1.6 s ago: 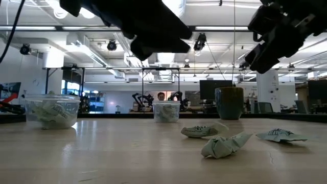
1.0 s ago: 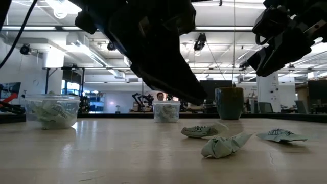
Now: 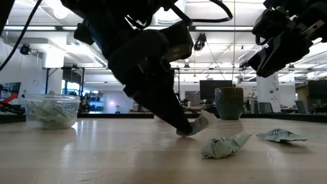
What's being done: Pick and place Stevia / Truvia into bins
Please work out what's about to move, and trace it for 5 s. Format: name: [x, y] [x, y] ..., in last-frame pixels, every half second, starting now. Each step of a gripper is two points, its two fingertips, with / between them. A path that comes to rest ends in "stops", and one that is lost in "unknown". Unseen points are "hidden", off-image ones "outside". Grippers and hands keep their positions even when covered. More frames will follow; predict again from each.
crumpled green sweetener packet: [198, 125] [141, 88] [100, 68] [80, 74] [63, 92] [57, 103] stops
flat green sweetener packet: [281, 135] [281, 135] [281, 135] [281, 135] [281, 135] [281, 135] [281, 135] [281, 135] [285, 136] [291, 136] [296, 136]
robot's left gripper: [188, 130]/[188, 130] [159, 71]/[159, 71] [89, 66]/[89, 66] [64, 76]/[64, 76] [56, 82]/[56, 82] [59, 76]/[59, 76] [79, 52]/[79, 47] [63, 45]/[58, 37] [63, 43]/[58, 36] [66, 44]/[62, 37] [67, 43]/[62, 36]
robot's right gripper: [263, 71]/[259, 74] [260, 69]/[256, 71] [258, 68]/[255, 70] [258, 68]/[255, 71] [255, 68]/[252, 70] [265, 64]/[261, 66] [281, 43]/[272, 48] [254, 86]/[238, 96] [269, 110]/[252, 116] [268, 126]/[252, 126] [284, 125]/[263, 127]

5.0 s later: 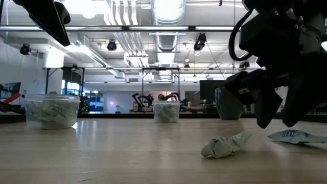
flat green sweetener packet: [296, 136] [291, 135] [287, 134] [254, 103] [203, 71] [174, 66] [173, 77] [167, 88] [164, 100] [163, 103] [161, 101]
robot's left gripper: [67, 43]/[62, 36] [66, 43]/[62, 37] [66, 43]/[62, 37] [67, 43]/[63, 36] [71, 40]/[67, 33] [79, 35]/[77, 26] [92, 28]/[92, 19] [96, 26]/[97, 17] stops
robot's right gripper: [284, 125]/[263, 127] [311, 140]/[283, 141] [285, 145]/[274, 144] [253, 121]/[253, 121] [196, 69]/[196, 69] [171, 68]/[171, 68] [174, 76]/[174, 76] [166, 89]/[166, 89] [161, 103]/[161, 103] [163, 107]/[163, 107] [160, 98]/[162, 99]

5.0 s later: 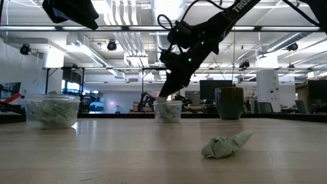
twisted green sweetener packet: [225, 146] [225, 146] [225, 146] [225, 146] [225, 146] [215, 142] [202, 130] [186, 100] [174, 75] [172, 80] [171, 95]
robot's left gripper: [96, 26]/[97, 17] [97, 26]/[97, 17] [97, 36]/[96, 31] [86, 40]/[84, 37] [82, 39]/[79, 35] [78, 41]/[74, 37] [75, 45]/[71, 40] [75, 46]/[72, 42] [83, 42]/[80, 37] [87, 41]/[86, 37] [90, 41]/[90, 38]
robot's right gripper: [160, 98]/[162, 99] [166, 71]/[166, 73] [199, 38]/[192, 45] [230, 38]/[214, 50] [231, 76]/[208, 89] [231, 140]/[209, 140] [215, 146]/[209, 143] [189, 94]/[189, 94] [175, 76]/[175, 76] [176, 83]/[176, 83] [172, 87]/[172, 87]

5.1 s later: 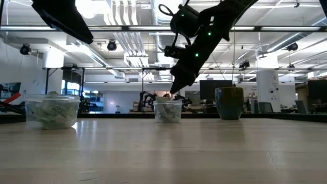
robot's left gripper: [90, 41]/[91, 38] [91, 39]/[92, 36] [117, 11]/[119, 5] outside [96, 10]/[93, 1] [92, 13]/[89, 4] outside outside outside outside [66, 2]/outside
robot's right gripper: [171, 92]/[172, 91] [169, 75]/[170, 75] [190, 10]/[190, 12] [221, 1]/[219, 4] [243, 2]/[241, 5] [254, 9]/[252, 12] [257, 5]/[255, 8] [257, 5]/[255, 8] [254, 9]/[252, 12] stops

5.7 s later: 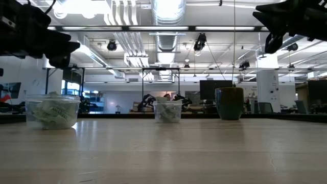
robot's left gripper: [76, 52]/[69, 46] [77, 54]/[69, 49] [77, 52]/[70, 46] [77, 52]/[70, 47] [77, 53]/[69, 49] [78, 48]/[70, 44] [74, 35]/[66, 31] stops
robot's right gripper: [255, 9]/[253, 13] [258, 11]/[255, 14] [260, 42]/[257, 45] [257, 63]/[256, 65] [259, 71]/[257, 73] [259, 62]/[256, 64] [262, 52]/[259, 54] [264, 43]/[261, 44] [270, 40]/[267, 42] [269, 42]/[266, 44] [266, 43]/[263, 44]

